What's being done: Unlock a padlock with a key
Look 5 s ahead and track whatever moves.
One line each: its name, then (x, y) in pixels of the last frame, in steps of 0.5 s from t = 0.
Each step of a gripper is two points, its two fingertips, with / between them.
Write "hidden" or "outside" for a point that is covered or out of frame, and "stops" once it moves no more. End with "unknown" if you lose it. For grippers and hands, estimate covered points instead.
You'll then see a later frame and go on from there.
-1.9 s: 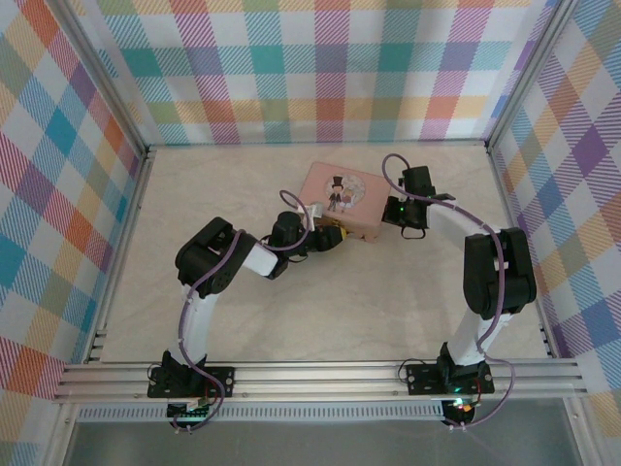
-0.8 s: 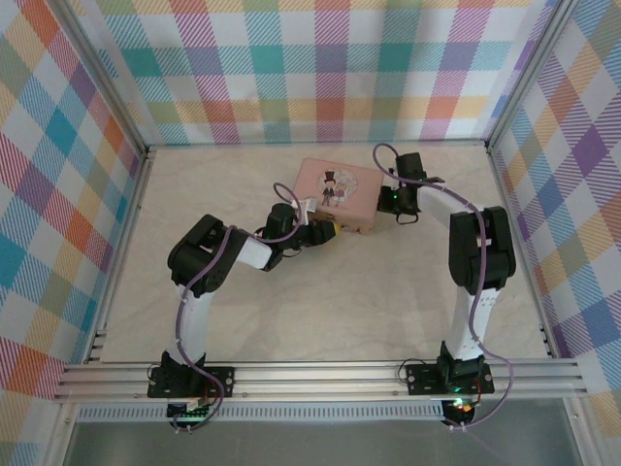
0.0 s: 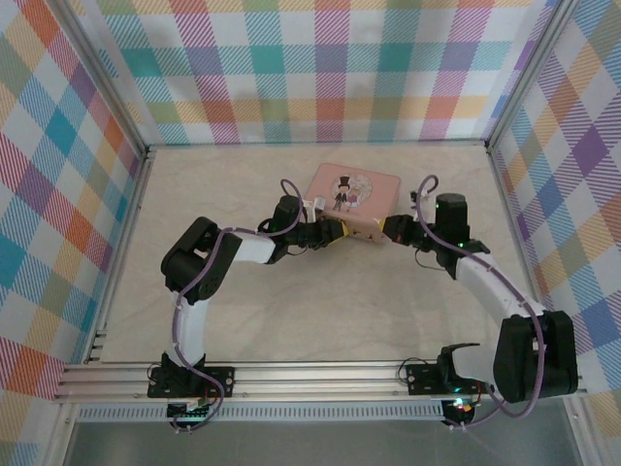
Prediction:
pink tin box: (352, 201) (352, 199) (355, 197) (356, 196) stops
small blue padlock: hidden (347, 232) (352, 229) (353, 228) stops
small silver key: (377, 221) (359, 245) (359, 239) (359, 237) (358, 235) (358, 233) stops
robot's left gripper: (347, 230)/(350, 228) (349, 227)/(352, 225) (354, 223)/(357, 221) stops
robot's right gripper: (381, 221)/(382, 221) (363, 245)/(364, 245) (362, 239)/(362, 239) (361, 237)/(361, 237) (360, 234)/(360, 235) (361, 233)/(361, 233) (360, 231)/(360, 231) (362, 228)/(362, 229) (359, 227)/(359, 227) (356, 223)/(356, 223) (354, 224)/(355, 228)

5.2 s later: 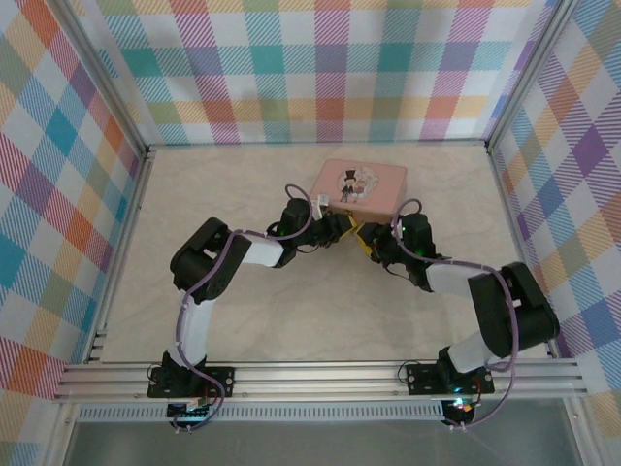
pink tin box: (358, 193) (363, 199) (368, 203) (371, 205) (371, 205) (371, 206) (371, 208) (371, 210) (370, 211) (369, 209) (368, 206)
robot's left gripper: (356, 222)/(358, 221) (357, 228)/(360, 226) (361, 235)/(363, 233) (362, 234)/(364, 233) (362, 234)/(364, 233) (361, 234)/(363, 232) (338, 244)/(356, 231) (307, 201)/(329, 190) (311, 191)/(335, 181) (320, 191)/(343, 180) (325, 186)/(348, 177)
robot's right gripper: (356, 229)/(360, 237) (357, 242)/(367, 245) (356, 238)/(368, 236) (354, 248)/(365, 245) (355, 246)/(366, 243) (359, 245)/(359, 245) (355, 252)/(355, 252) (353, 259)/(354, 259) (357, 262)/(357, 262) (351, 256)/(351, 256) (355, 248)/(355, 247)

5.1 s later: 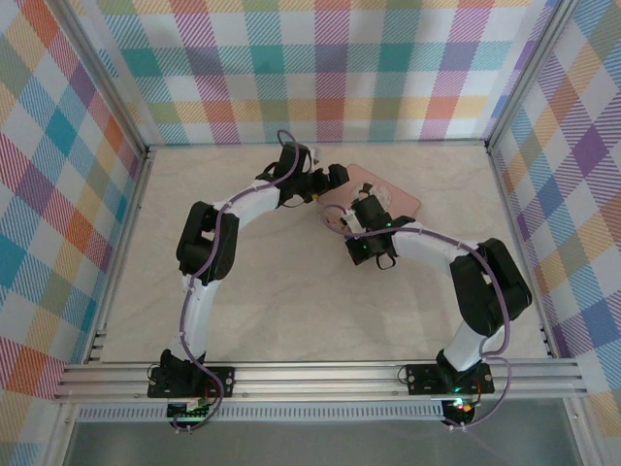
pink tin box: (368, 206) (368, 208) (368, 210) (369, 214) stops
robot's left gripper: (326, 186)/(350, 177) (328, 184)/(351, 176) (328, 184)/(351, 175) (330, 187)/(353, 178) (330, 186)/(353, 177) (331, 188)/(354, 179) (334, 187)/(356, 179) (340, 193)/(362, 184) (315, 201)/(336, 189) (311, 198)/(332, 186) (313, 195)/(334, 182)
robot's right gripper: (354, 245)/(355, 245) (346, 245)/(347, 245) (345, 246)/(345, 245) (346, 252)/(347, 252) (342, 248)/(342, 247) (348, 247)/(349, 247) (342, 249)/(342, 249) (337, 241)/(338, 240) (336, 242)/(336, 242) (334, 237)/(335, 236) (354, 259)/(355, 259)

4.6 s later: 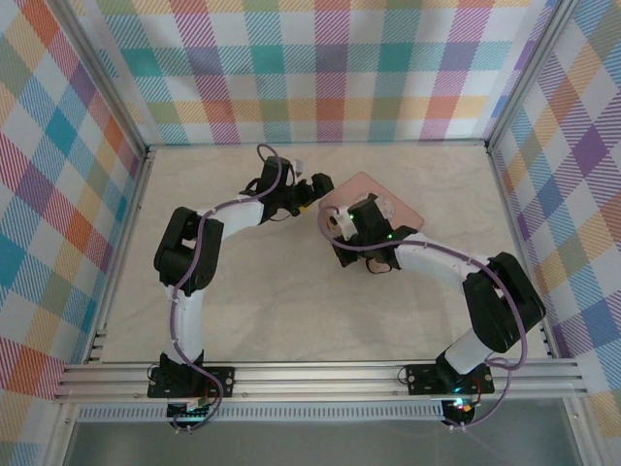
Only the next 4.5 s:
small blue padlock: hidden hidden hidden hidden (318, 246) (298, 264) (298, 281) stops
robot's left gripper: (312, 196)/(333, 184) (314, 194)/(335, 181) (323, 190)/(344, 178) (314, 202)/(335, 190) (281, 210)/(305, 197) (252, 228)/(278, 214) (251, 230)/(277, 216) (248, 230)/(275, 217) (196, 209)/(231, 202) (189, 247)/(222, 243)
robot's right gripper: (336, 243)/(337, 243) (358, 258)/(358, 258) (355, 242)/(355, 242) (345, 233)/(346, 233) (329, 240)/(329, 240) (300, 259)/(301, 258) (299, 276)/(306, 271) (349, 232)/(380, 226) (432, 220)/(467, 228) (420, 228)/(453, 232)

